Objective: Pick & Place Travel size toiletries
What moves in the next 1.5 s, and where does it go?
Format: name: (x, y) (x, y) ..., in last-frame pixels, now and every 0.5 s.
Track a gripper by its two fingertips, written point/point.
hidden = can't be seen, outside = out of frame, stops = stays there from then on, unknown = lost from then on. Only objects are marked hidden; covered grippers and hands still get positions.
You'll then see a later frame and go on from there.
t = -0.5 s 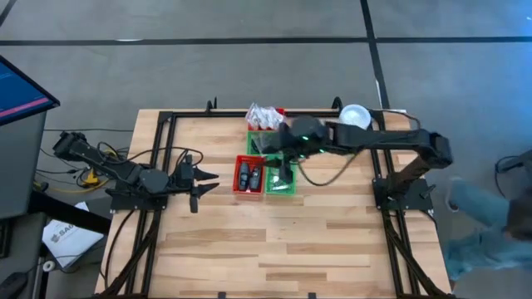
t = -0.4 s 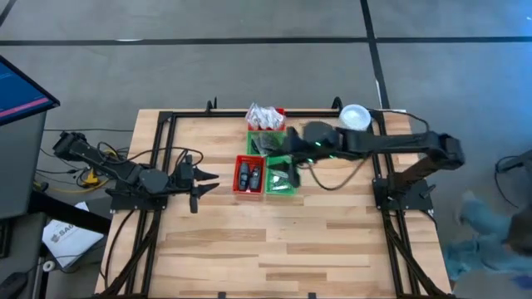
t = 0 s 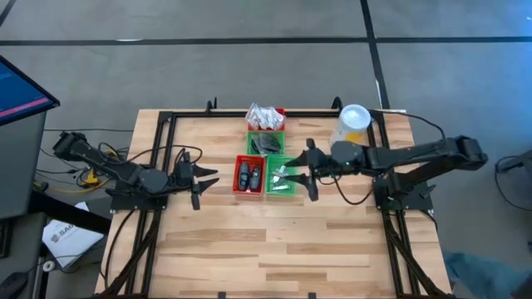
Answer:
robot's right gripper: (283, 178)/(283, 168) (292, 183)/(293, 173) (299, 179)/(300, 170) (318, 173)/(319, 164)

